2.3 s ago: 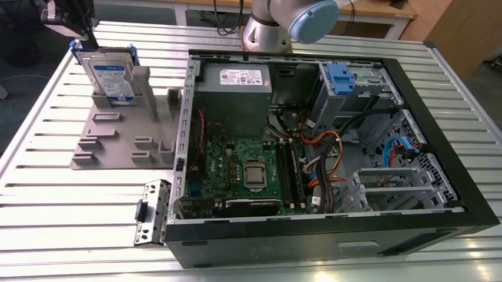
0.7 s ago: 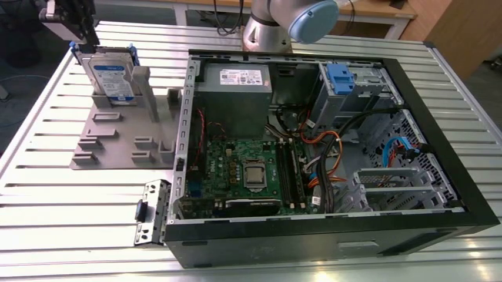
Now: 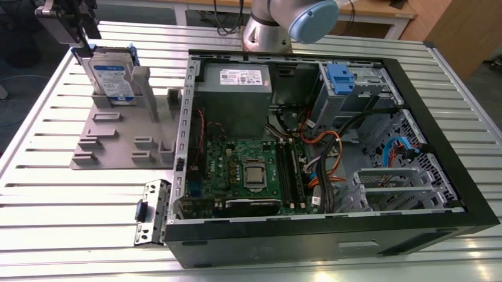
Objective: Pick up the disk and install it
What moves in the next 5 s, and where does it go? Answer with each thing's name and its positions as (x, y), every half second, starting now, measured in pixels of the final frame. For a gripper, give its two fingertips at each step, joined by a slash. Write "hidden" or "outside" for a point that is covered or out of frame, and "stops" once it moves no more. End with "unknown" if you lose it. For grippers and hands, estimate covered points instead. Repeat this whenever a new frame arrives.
gripper: (98, 42)/(91, 57) (98, 41)/(90, 58) (98, 39)/(91, 55) (98, 37)/(91, 53) (98, 38)/(91, 54) (101, 39)/(95, 54) (103, 43)/(96, 58) (104, 47)/(97, 62) (104, 50)/(98, 66) (106, 54)/(99, 70) (107, 58)/(101, 73)

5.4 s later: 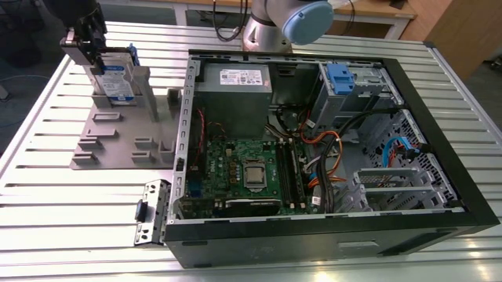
hard disk in blue caddy: (108, 75) (108, 75) (108, 75) (109, 74) (109, 74) (110, 73) (109, 71) (109, 69) (108, 68) (107, 65) (106, 62)
gripper: (108, 60)/(102, 75) (108, 60)/(102, 75) (107, 61)/(102, 74) (107, 64)/(104, 73) (107, 64)/(104, 73) (107, 64)/(104, 73) (107, 64)/(103, 72) (106, 62)/(102, 70) (105, 59)/(101, 68) (104, 57)/(100, 65) (102, 53)/(99, 62)

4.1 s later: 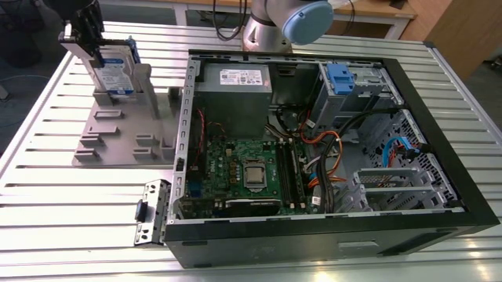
hard disk in blue caddy: (108, 67) (107, 64) (106, 61) (105, 58) (104, 55) (103, 52) (102, 49) (101, 46) (100, 42) (99, 38) (98, 35)
gripper: (105, 59)/(101, 67) (103, 56)/(100, 64) (102, 52)/(98, 61) (100, 48)/(97, 57) (98, 44)/(95, 53) (97, 41)/(93, 49) (96, 37)/(92, 46) (94, 34)/(90, 43) (93, 30)/(89, 39) (91, 27)/(87, 35) (89, 23)/(85, 32)

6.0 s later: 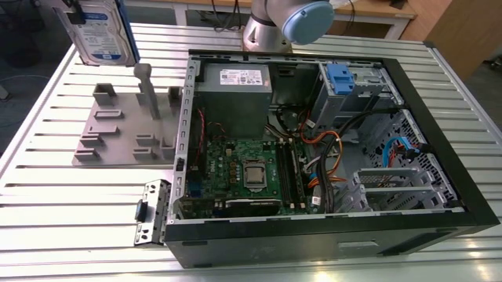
hard disk in blue caddy: (96, 29) (94, 26) (93, 23) (92, 20) (92, 17) (91, 15) (91, 14) (91, 12) (90, 10) stops
gripper: (86, 16)/(82, 25) (85, 12)/(80, 21) (83, 9)/(79, 17) (81, 5)/(77, 13) (79, 0)/(75, 9) outside/(72, 4) outside outside outside outside outside

